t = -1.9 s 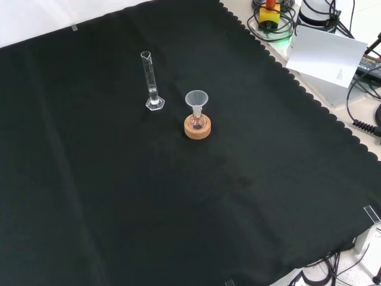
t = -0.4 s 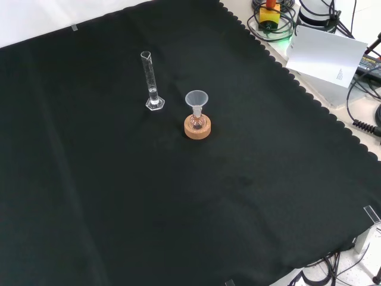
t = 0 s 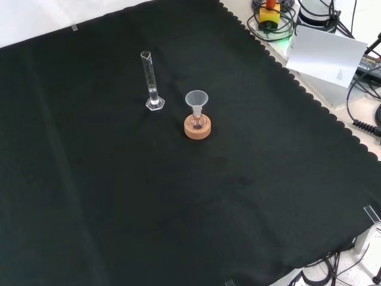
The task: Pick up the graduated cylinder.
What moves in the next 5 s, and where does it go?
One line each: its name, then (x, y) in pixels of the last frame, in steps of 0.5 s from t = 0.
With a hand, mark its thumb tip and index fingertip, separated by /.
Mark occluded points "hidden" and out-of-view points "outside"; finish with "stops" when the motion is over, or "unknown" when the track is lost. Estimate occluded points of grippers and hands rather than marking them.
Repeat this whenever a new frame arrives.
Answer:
five-fingered robot hand: outside (166, 7)/(130, 0) (162, 19)/(124, 8) (162, 29)/(125, 20) (163, 35)/(128, 28) (156, 20)/(121, 15) (152, 13)/(118, 10) (162, 48)/(128, 45) (162, 55)/(129, 52) (162, 59)/(129, 56) (161, 63)/(129, 60)

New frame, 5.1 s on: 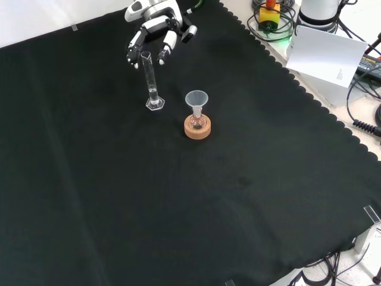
five-fingered robot hand: (161, 63)/(129, 60) (164, 69)/(132, 66) (166, 72)/(135, 71) (166, 75)/(135, 74) (164, 77)/(135, 77) (163, 78)/(134, 78) (161, 79)/(132, 79) (160, 80)/(133, 80) (160, 82)/(135, 82) (160, 83)/(138, 82) (159, 80)/(140, 80)

